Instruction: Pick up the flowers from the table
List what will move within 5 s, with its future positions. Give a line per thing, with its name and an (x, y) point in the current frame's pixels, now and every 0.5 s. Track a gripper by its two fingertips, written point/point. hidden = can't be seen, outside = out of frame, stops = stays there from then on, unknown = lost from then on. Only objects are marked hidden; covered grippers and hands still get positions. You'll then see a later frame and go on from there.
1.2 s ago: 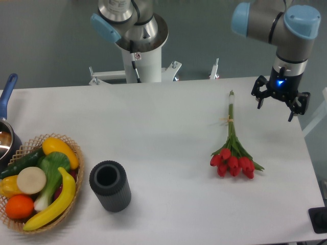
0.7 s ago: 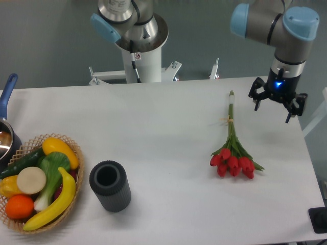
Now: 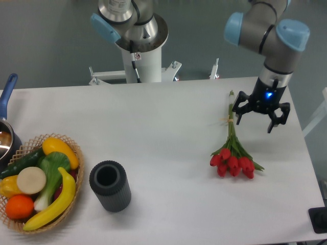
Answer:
bouquet of red tulips: (233, 143) (233, 143) (233, 143) (233, 143) (233, 143) (231, 143) (231, 142) (236, 140) (243, 135) (238, 126) (225, 115)
gripper: (268, 130)/(239, 123) (256, 137)/(230, 130) (247, 139)/(222, 131) (242, 144)/(218, 135) (240, 145)/(216, 137) (236, 145)/(219, 139) (233, 144)/(223, 141) (236, 141)/(226, 139) (247, 133)/(235, 131) (238, 124)/(223, 121) (207, 120)/(191, 113)

